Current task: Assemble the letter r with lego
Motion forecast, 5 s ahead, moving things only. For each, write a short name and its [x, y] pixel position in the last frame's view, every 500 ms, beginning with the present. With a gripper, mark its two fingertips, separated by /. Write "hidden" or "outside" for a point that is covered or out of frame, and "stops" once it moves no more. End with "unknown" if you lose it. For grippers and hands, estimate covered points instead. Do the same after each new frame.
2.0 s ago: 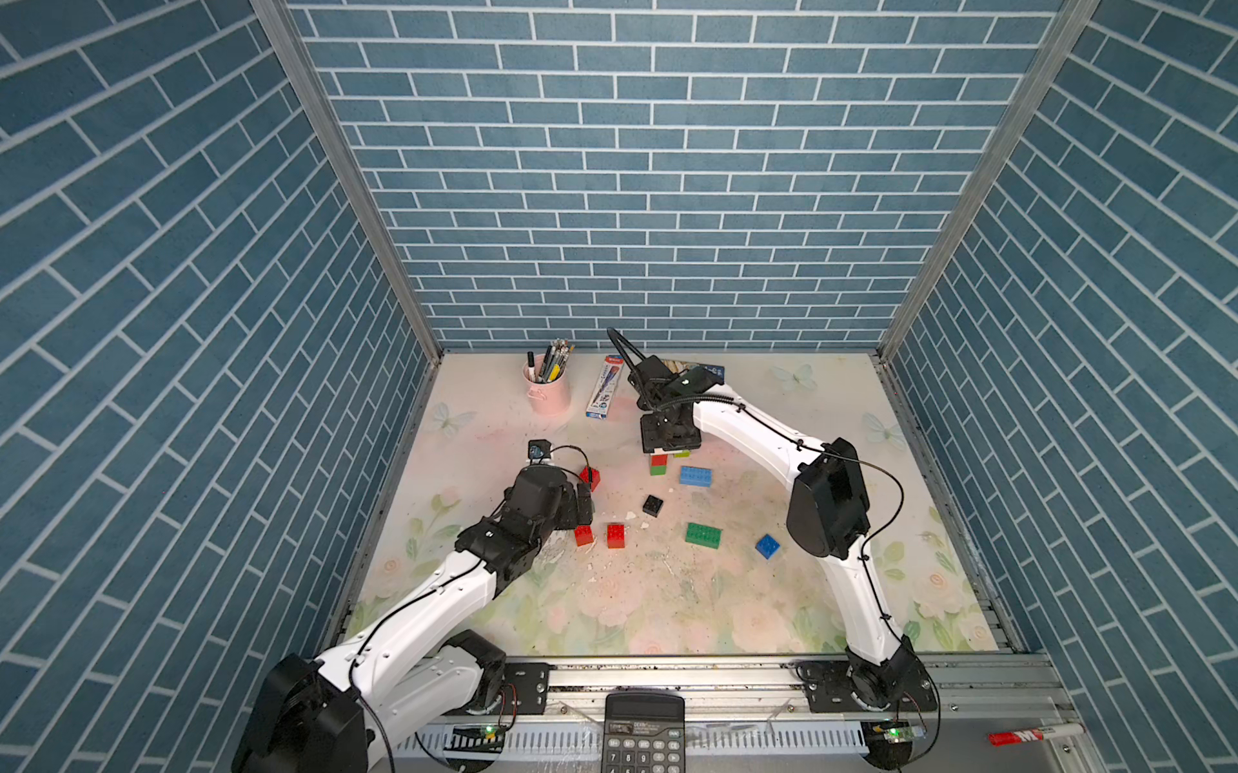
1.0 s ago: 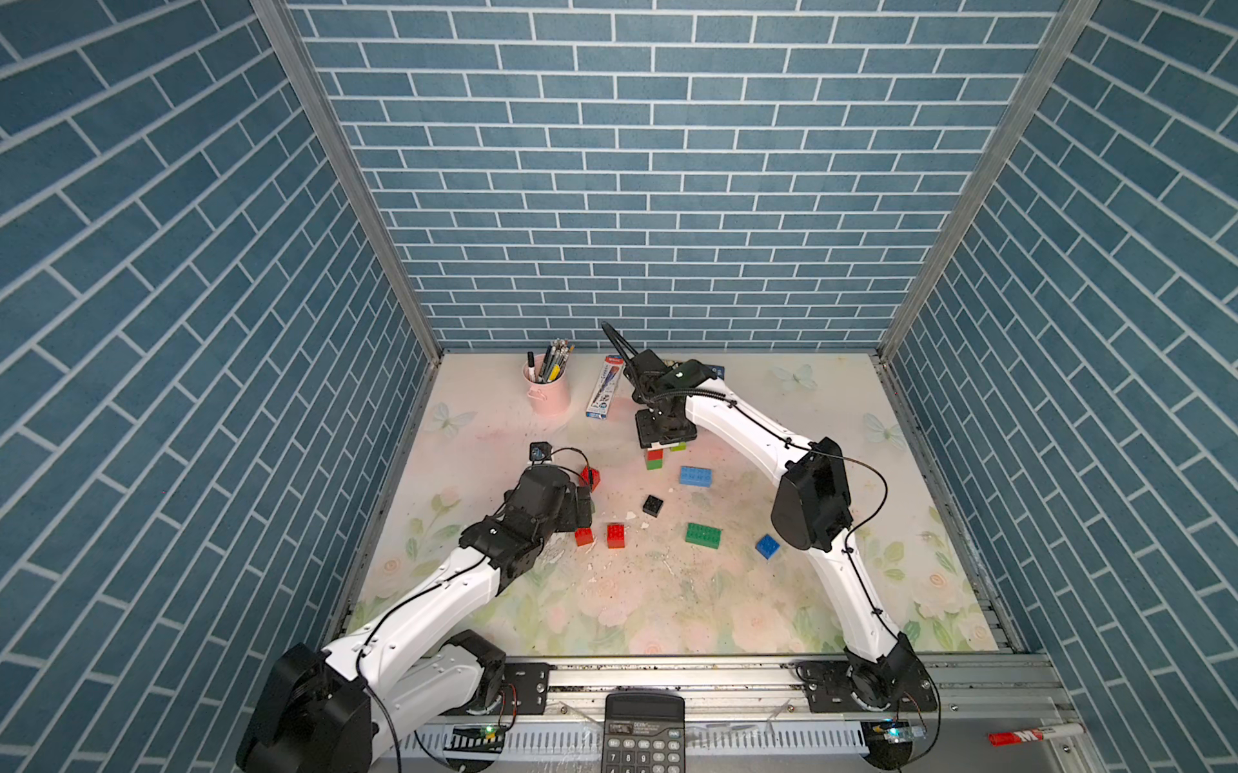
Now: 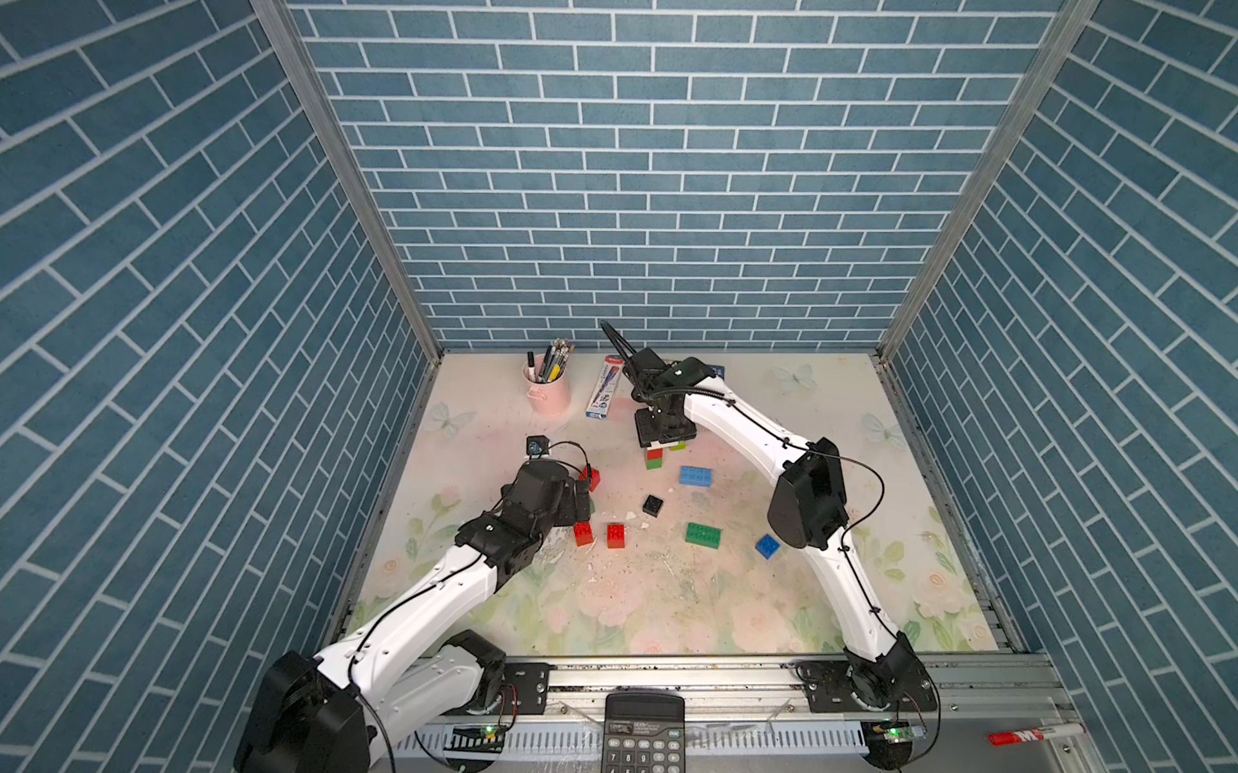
robot's left gripper: [532, 489]/[582, 486] [530, 487]/[581, 484] [528, 486]/[579, 483] [527, 486]/[578, 482] [526, 484]/[578, 480] [526, 483]/[578, 479] [526, 483]/[577, 479] [541, 480]/[591, 481] [608, 448]/[648, 467] [638, 426]/[667, 448] [637, 433]/[661, 453]
robot's right gripper: [646, 441]/[675, 435] [646, 441]/[675, 435] [644, 441]/[673, 434] [644, 444]/[675, 437] [644, 446]/[675, 439] [638, 444]/[672, 436] [634, 443]/[674, 433] [649, 430]/[695, 420] [709, 467]/[754, 466] [719, 461]/[761, 463] [720, 460]/[761, 463]

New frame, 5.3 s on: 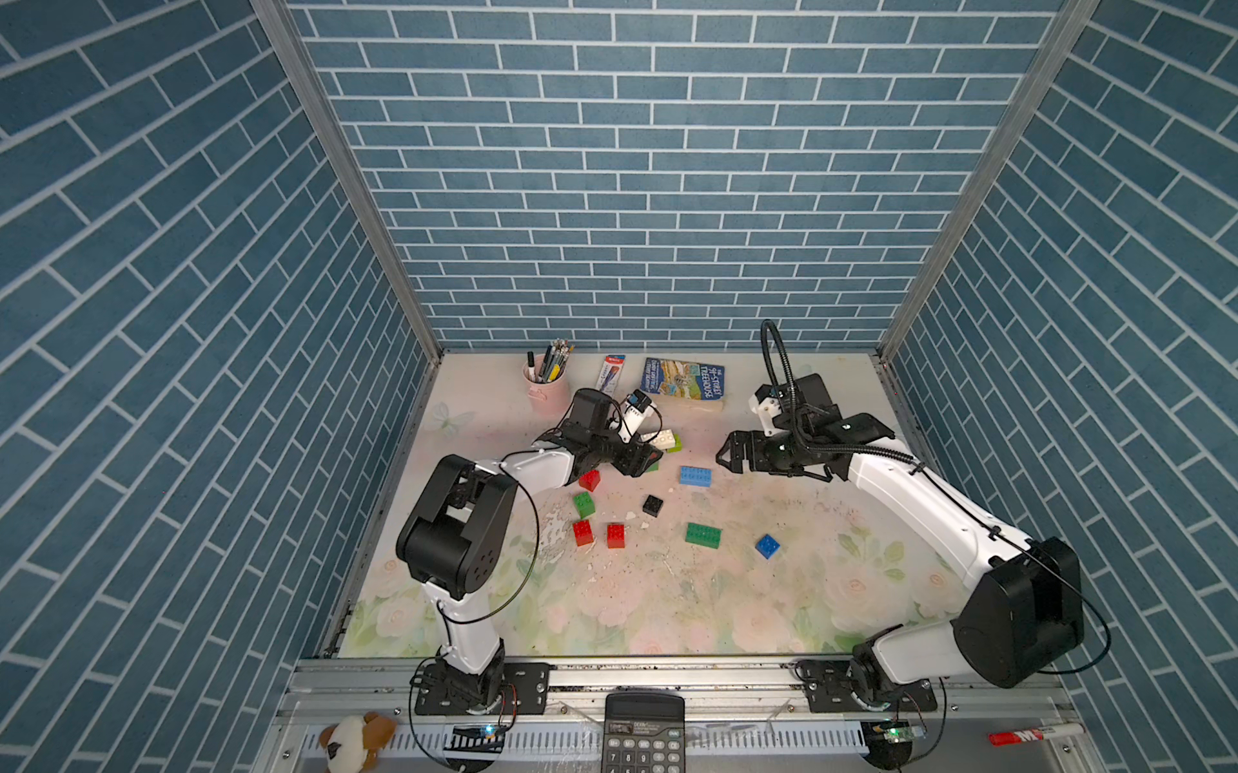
robot's left gripper: [640, 437]/[661, 454] [642, 434]/[661, 450] [644, 436]/[659, 449] [645, 440]/[657, 450] [644, 438]/[654, 445] [637, 405]/[650, 409] [633, 401]/[650, 400] [617, 403]/[643, 404] [614, 423]/[648, 425] [596, 450]/[636, 454] [601, 422]/[636, 429]

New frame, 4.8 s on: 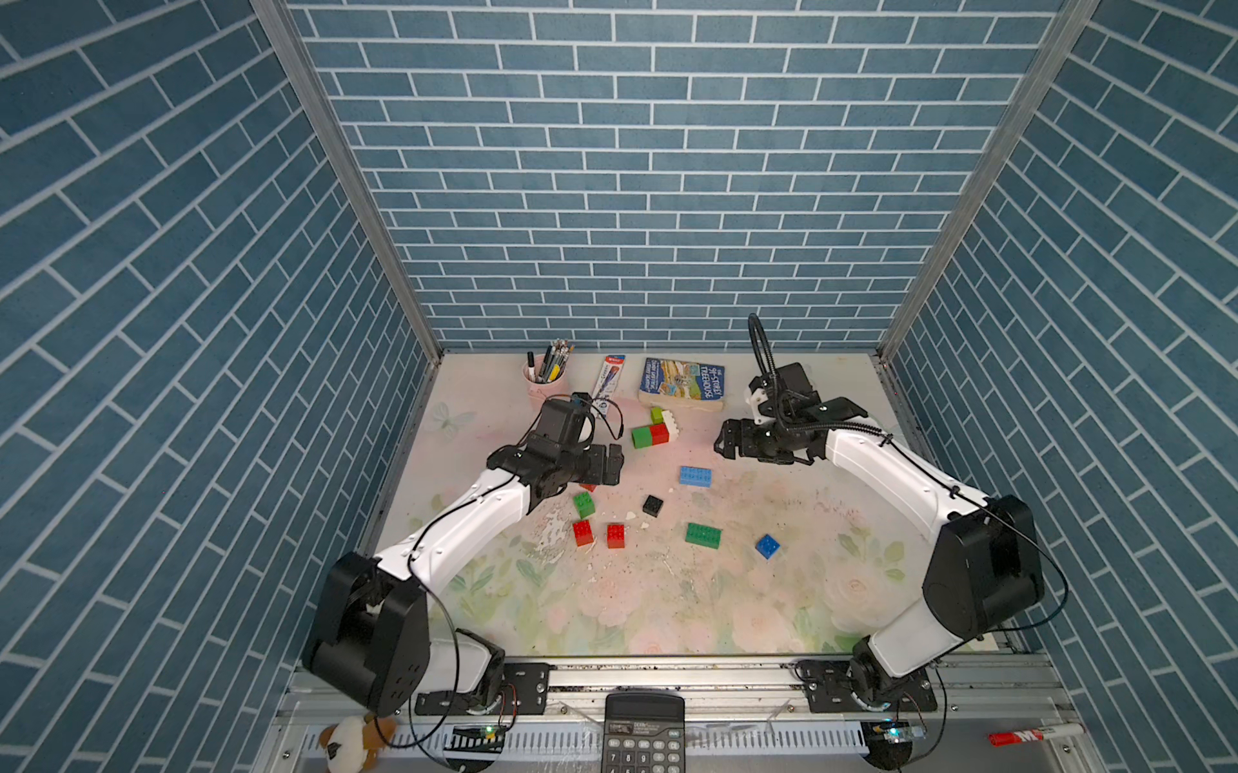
green, red, white and lime lego assembly: [656, 429] [656, 429] [656, 429] [656, 429] [656, 429] [656, 429] [655, 429] [653, 428] [653, 426] [664, 421] [691, 412]
robot's left gripper: [578, 455]/[623, 460] [615, 406]/[640, 412] [640, 409]/[666, 427] [643, 425]/[663, 444] [644, 421]/[662, 439] [647, 422]/[661, 437] [651, 427]/[660, 438] [642, 423]/[659, 440] [646, 432]/[656, 442] [649, 437]/[658, 446] [671, 410]/[681, 419]
robot's right gripper: [716, 447]/[755, 452] [726, 448]/[763, 453] [732, 450]/[770, 457] [740, 448]/[777, 455] [740, 447]/[777, 455] [741, 448]/[778, 457] [742, 448]/[779, 456] [743, 448]/[780, 456] [744, 447]/[780, 456] [745, 450]/[781, 460] [739, 439]/[768, 457]

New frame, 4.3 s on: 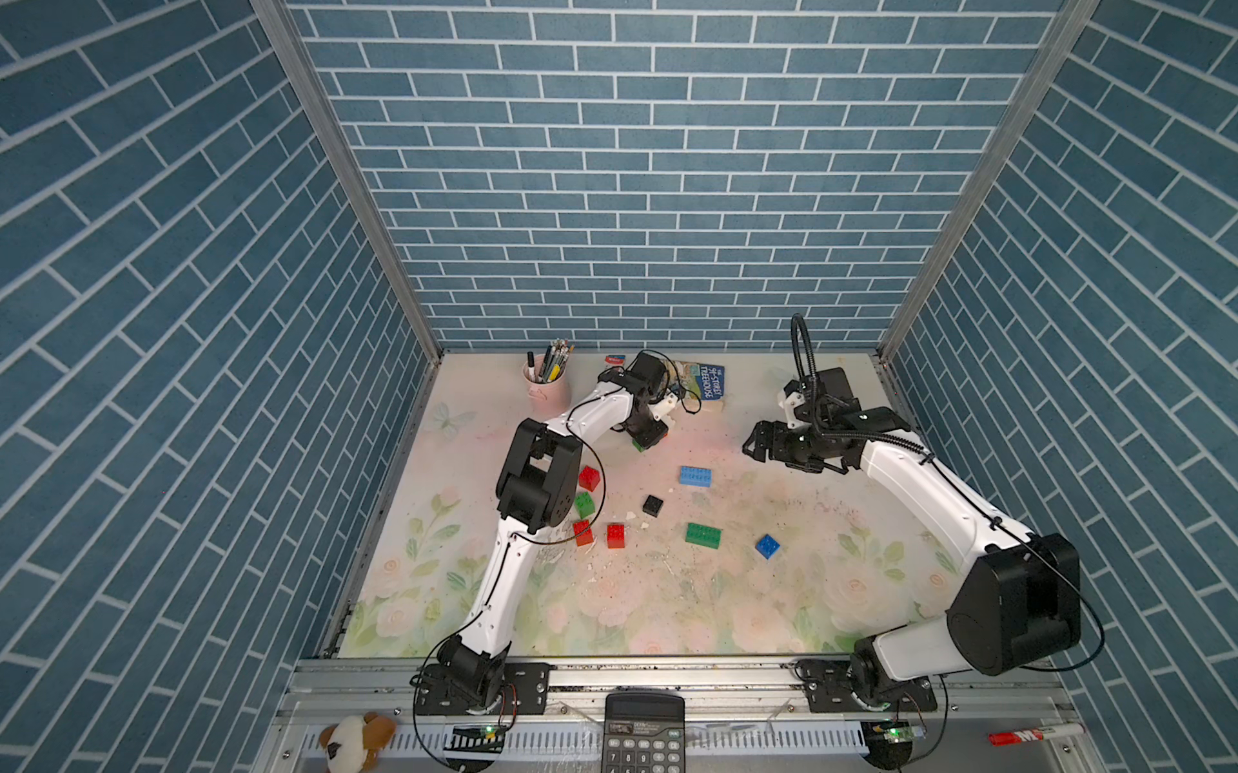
green, red, white and lime lego assembly: [654, 425] [680, 415] [707, 406] [723, 398] [735, 400] [744, 403] [748, 407] [752, 411] [767, 420] [786, 431] [787, 433]
robot's left gripper: [648, 433]/[657, 442] [659, 422]/[669, 430] [693, 408]/[703, 416] [719, 410]/[729, 419] [729, 410]/[740, 420] [736, 411]/[748, 421] [740, 414]/[754, 427] [726, 414]/[751, 439] [682, 416]/[719, 450] [617, 454]/[661, 481] [588, 464]/[636, 486]
robot's right gripper: [745, 448]/[781, 457] [744, 446]/[776, 460] [737, 416]/[762, 436] [730, 405]/[750, 421] [732, 404]/[750, 417] [736, 398]/[749, 409] [740, 400]/[749, 407] [744, 397]/[755, 403] [767, 396]/[782, 399] [782, 422]/[799, 421] [782, 420]/[797, 416]

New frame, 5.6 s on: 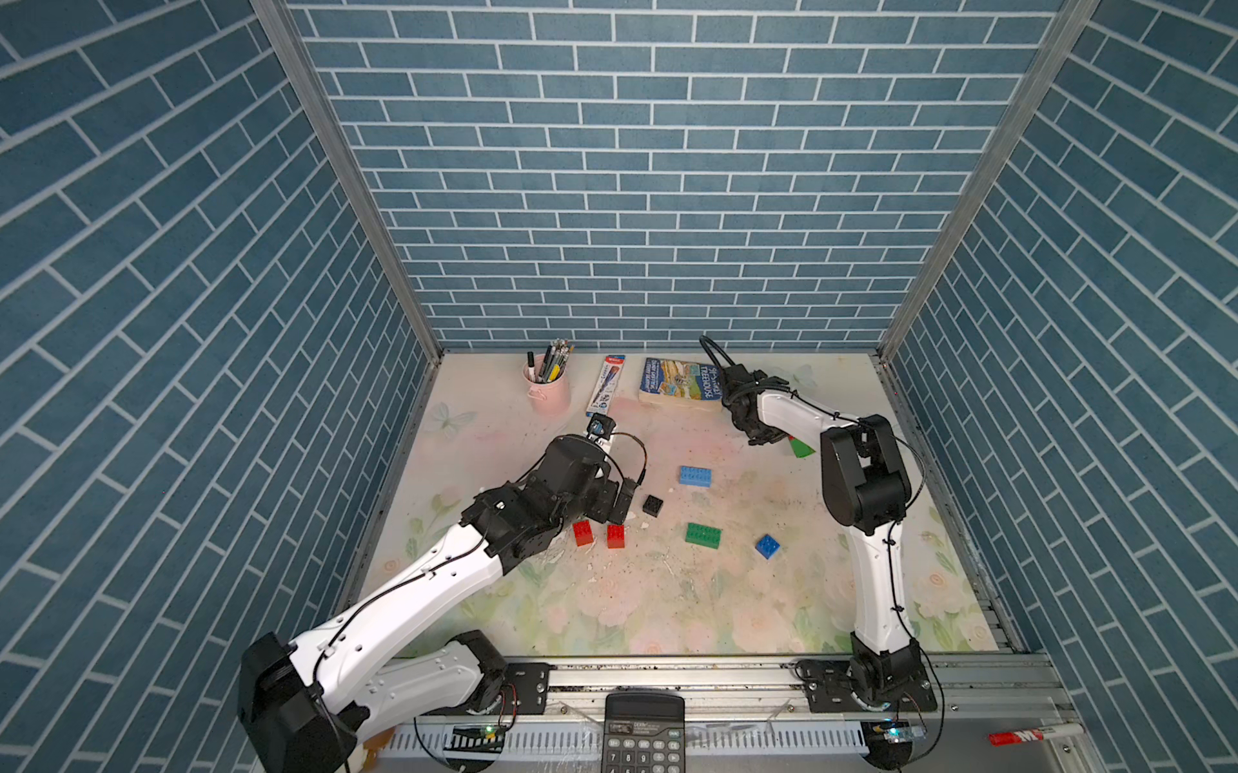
robot's left gripper: [582, 462]/[632, 484] [582, 465]/[632, 486] [584, 466]/[633, 488] [586, 465]/[634, 487] [585, 465]/[634, 488] [622, 472]/[668, 498] [616, 490]/[662, 513] [575, 511]/[623, 523] [565, 529]/[600, 529] [571, 533]/[594, 532] [575, 530]/[591, 529]
robot's right gripper: [788, 427]/[801, 420] [788, 431]/[800, 424] [788, 433]/[800, 425] [780, 432]/[802, 418] [761, 438]/[788, 426] [770, 461]/[805, 461] [763, 489]/[796, 492] [743, 474]/[774, 477] stops

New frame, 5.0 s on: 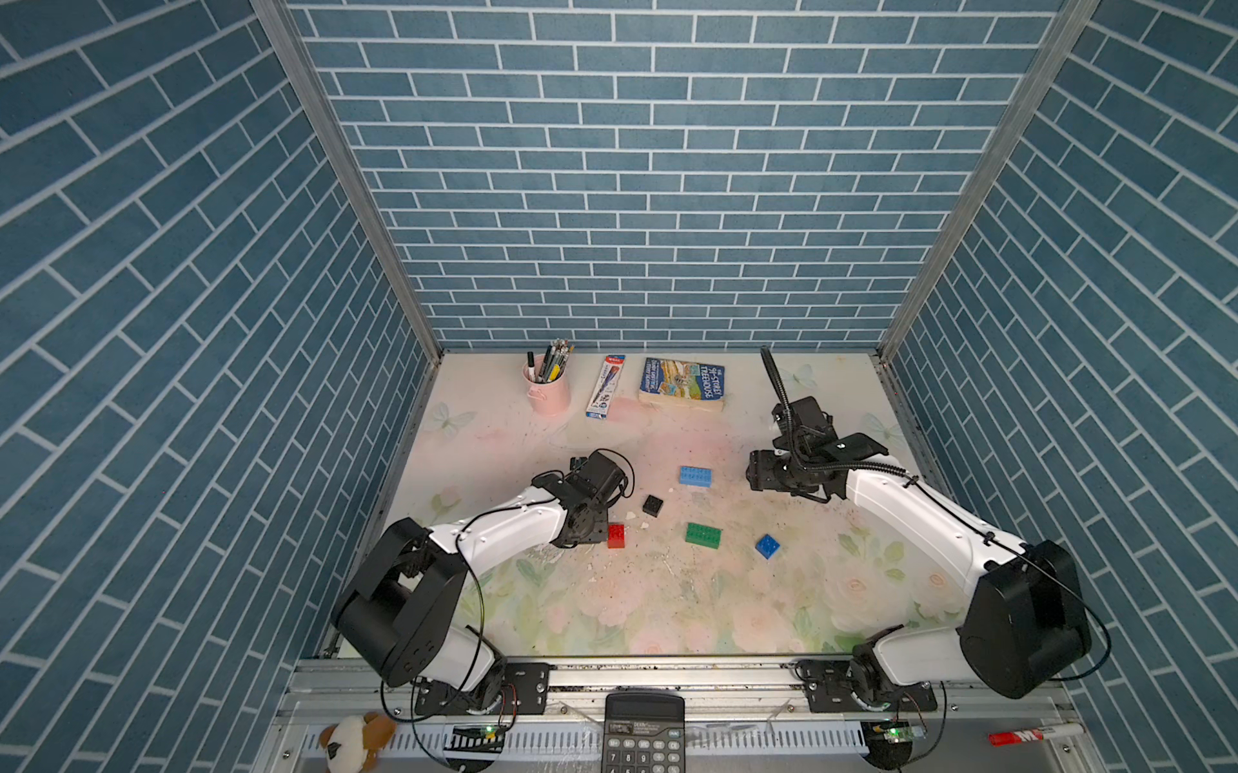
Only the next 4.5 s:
robot's left gripper: [575, 530]/[591, 529] [573, 524]/[589, 523] [593, 529]/[610, 527] [602, 527]/[619, 526] stops

